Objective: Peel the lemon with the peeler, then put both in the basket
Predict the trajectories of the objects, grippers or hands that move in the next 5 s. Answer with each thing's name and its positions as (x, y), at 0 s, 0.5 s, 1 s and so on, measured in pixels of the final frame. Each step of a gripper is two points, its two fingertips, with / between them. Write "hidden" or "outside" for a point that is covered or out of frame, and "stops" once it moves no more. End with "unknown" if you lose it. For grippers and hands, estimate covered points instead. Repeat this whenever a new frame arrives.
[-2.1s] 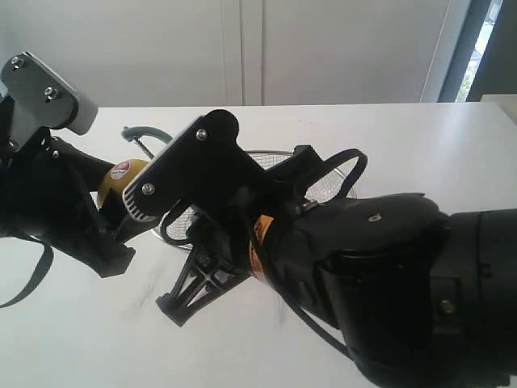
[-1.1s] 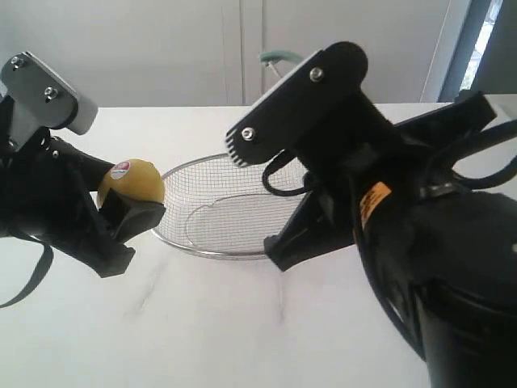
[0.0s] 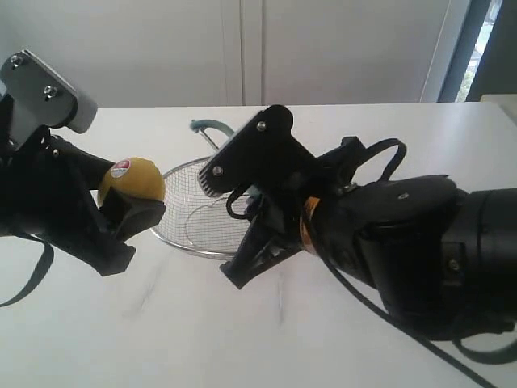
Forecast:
teal peeler: (240, 175) (197, 181) (181, 182) (177, 185) (177, 187) (180, 185) (173, 189) (208, 160) (262, 125) (222, 165) (181, 188)
right gripper: (255, 210)/(271, 198) (215, 217)/(229, 205) (199, 219)/(214, 207) (195, 221)/(210, 209) (195, 224)/(210, 212) (198, 223)/(213, 211) (192, 230)/(207, 217) (228, 206)/(245, 193) (280, 171)/(297, 157) (239, 203)/(254, 191) (202, 226)/(216, 214)

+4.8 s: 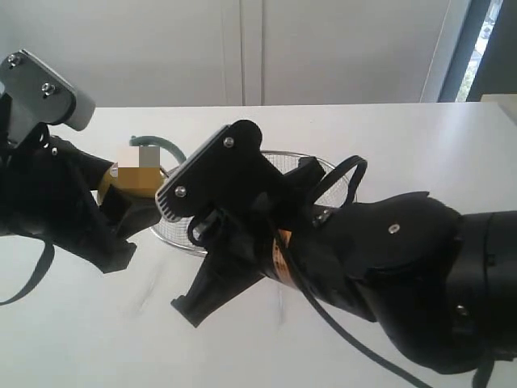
teal peeler: (181, 189) (182, 187) (184, 169) (202, 179) (187, 196) (185, 177) (235, 122) (227, 131) (205, 157) (179, 186) (175, 181)
right gripper: (201, 227)/(216, 215) (202, 225)/(217, 213) (205, 209)/(220, 197) (221, 218)/(236, 206) (207, 234)/(221, 222) (205, 218)/(220, 206) (259, 171)/(276, 157) (249, 179)/(266, 165) (224, 200)/(240, 187) (195, 226)/(211, 214) (191, 223)/(207, 211)

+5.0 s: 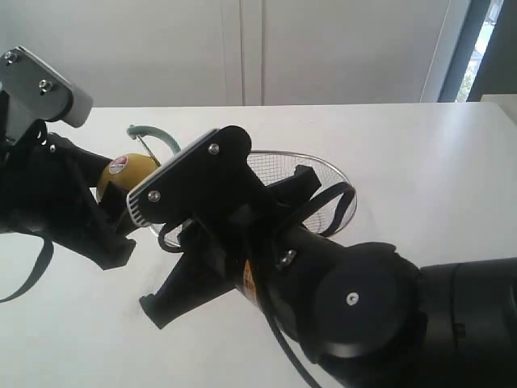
teal peeler: (175, 181) (171, 173) (286, 137) (394, 102) (477, 69) hidden hidden (378, 8) (290, 110) (293, 156) (295, 183)
right gripper: (191, 223)/(207, 211) (188, 217)/(204, 205) (304, 186)/(322, 172) (396, 160)/(417, 145) outside outside outside (397, 57)/(420, 44) (303, 144)/(317, 135) (304, 181)/(319, 173) (303, 204)/(319, 197)

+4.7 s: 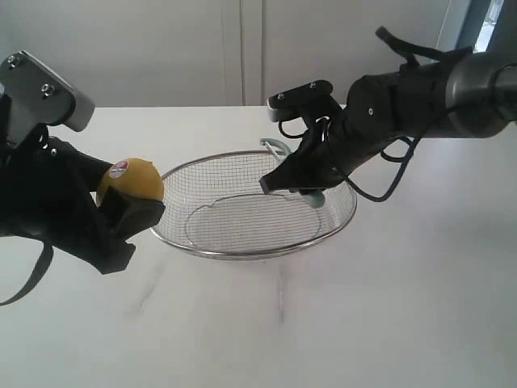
yellow lemon: (130, 187) (130, 187) (130, 187) (130, 187) (130, 187) (130, 187) (131, 184) (134, 156) (155, 98) (199, 114) (238, 159)
teal peeler: (294, 172) (295, 191) (296, 209) (297, 215) (275, 217) (246, 220) stops
left gripper: (162, 207)/(128, 173) (162, 207)/(128, 173) (162, 207)/(128, 173) (162, 207)/(128, 173) (162, 207)/(128, 173) (162, 207)/(128, 173) (162, 204)/(129, 171) (166, 176)/(133, 143) (187, 117)/(154, 87) (224, 131)/(195, 107) (254, 171)/(230, 155)
right gripper: (305, 194)/(319, 187) (302, 211)/(319, 204) (299, 228)/(320, 221) (297, 234)/(321, 225) (293, 234)/(324, 226) (313, 199)/(348, 191) (420, 178)/(448, 159) (486, 248)/(472, 190) (486, 264)/(473, 203) (485, 262)/(472, 201) (483, 261)/(469, 200)

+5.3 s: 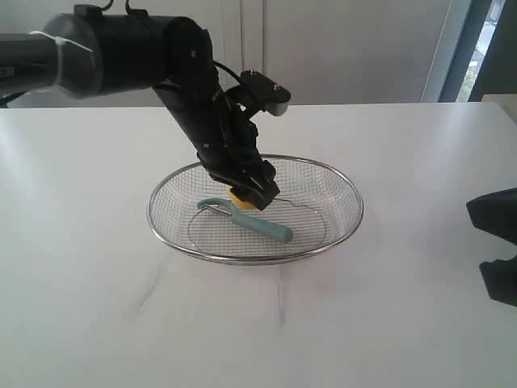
yellow lemon: (245, 192) (236, 203) (227, 214) (219, 226) (225, 227) stops
left gripper: (259, 205)/(237, 188) (250, 217)/(228, 199) (240, 229)/(219, 210) (237, 235)/(212, 209) (236, 238)/(209, 208) (224, 215)/(206, 197) (228, 198)/(206, 189) (91, 196)/(70, 206) outside outside outside
right gripper: (481, 266)/(468, 205) (481, 266)/(468, 205) (481, 266)/(468, 205) (481, 266)/(468, 205) (481, 266)/(468, 205) (480, 262)/(466, 200) (477, 266)/(465, 204) (474, 278)/(467, 212) stops

